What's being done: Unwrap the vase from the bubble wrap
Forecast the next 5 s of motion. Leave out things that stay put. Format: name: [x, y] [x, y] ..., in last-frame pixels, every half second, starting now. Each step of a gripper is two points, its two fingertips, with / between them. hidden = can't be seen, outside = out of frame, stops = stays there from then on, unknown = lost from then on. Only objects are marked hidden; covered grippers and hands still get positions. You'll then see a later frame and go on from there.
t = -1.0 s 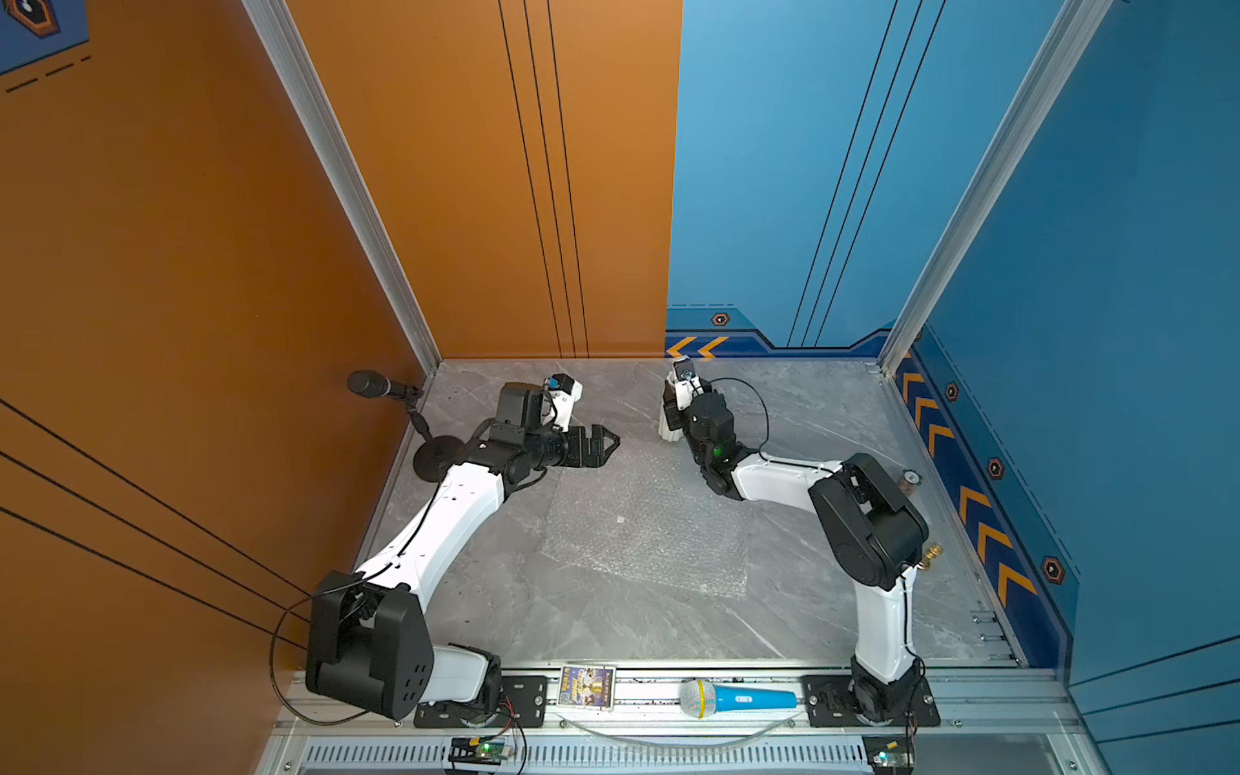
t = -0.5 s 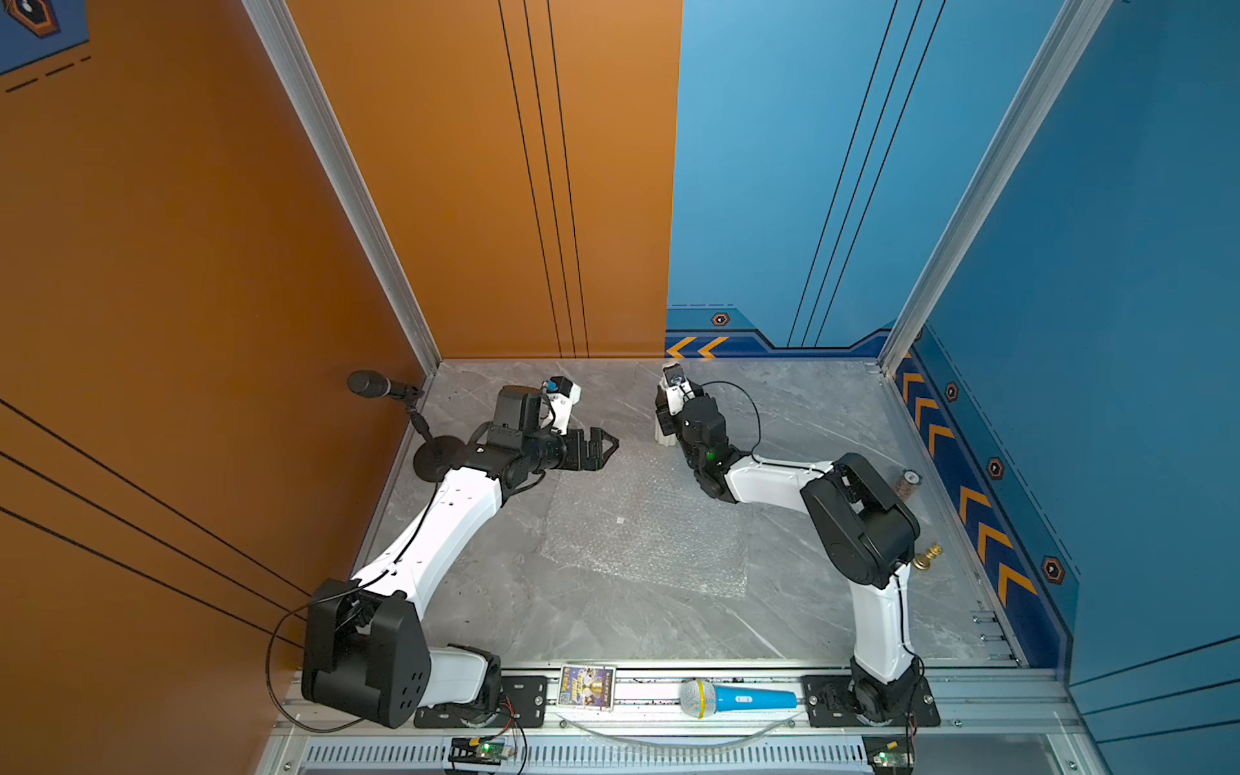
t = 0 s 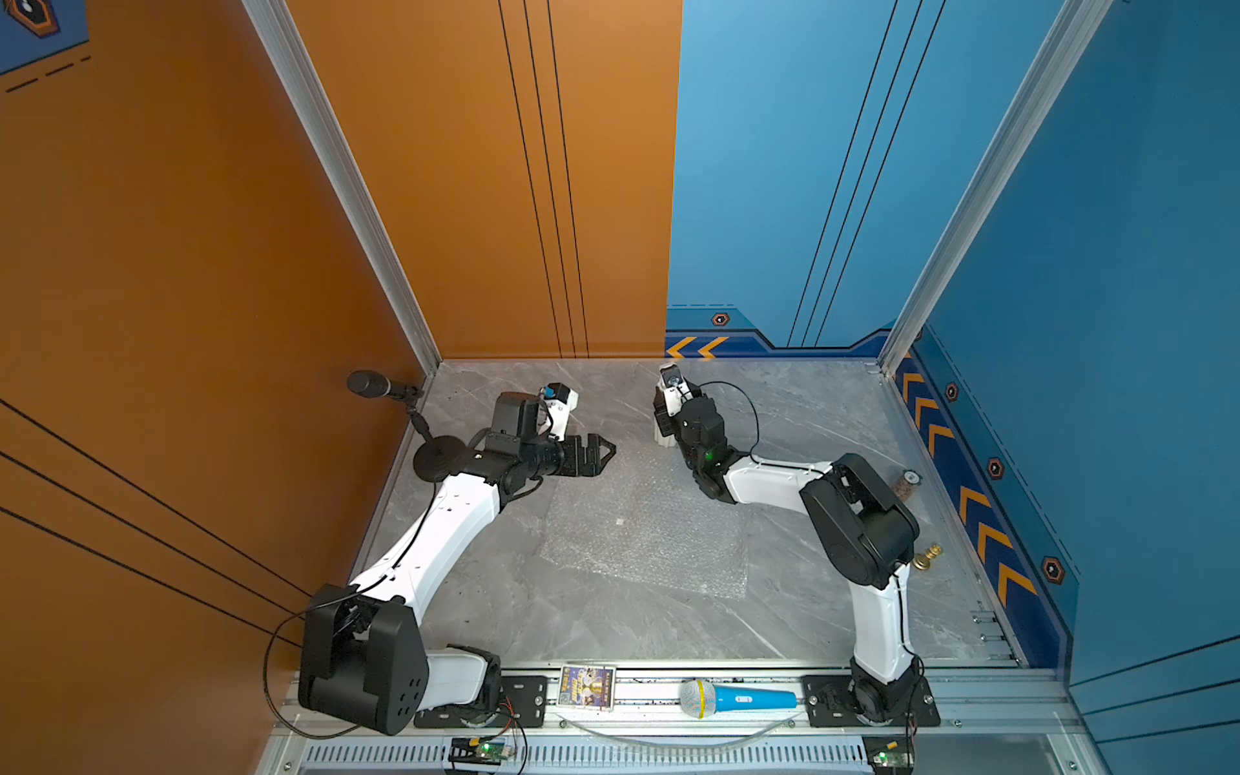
robot's left gripper: [575, 448]/[614, 450] [574, 448]/[613, 450] [574, 448]/[613, 449] [574, 449]/[612, 450] [571, 447]/[610, 448] [563, 445]/[603, 447] [513, 431]/[562, 434] [451, 485]/[500, 472] [484, 473]/[530, 469] [490, 466]/[536, 465] [492, 466]/[538, 466]
robot's right gripper: [660, 387]/[681, 379] [660, 387]/[681, 379] [657, 383]/[684, 373] [654, 382]/[689, 370] [654, 373]/[696, 361] [683, 369]/[729, 359] [829, 373]/[884, 385] [832, 455]/[881, 470] [811, 460]/[858, 468] stops

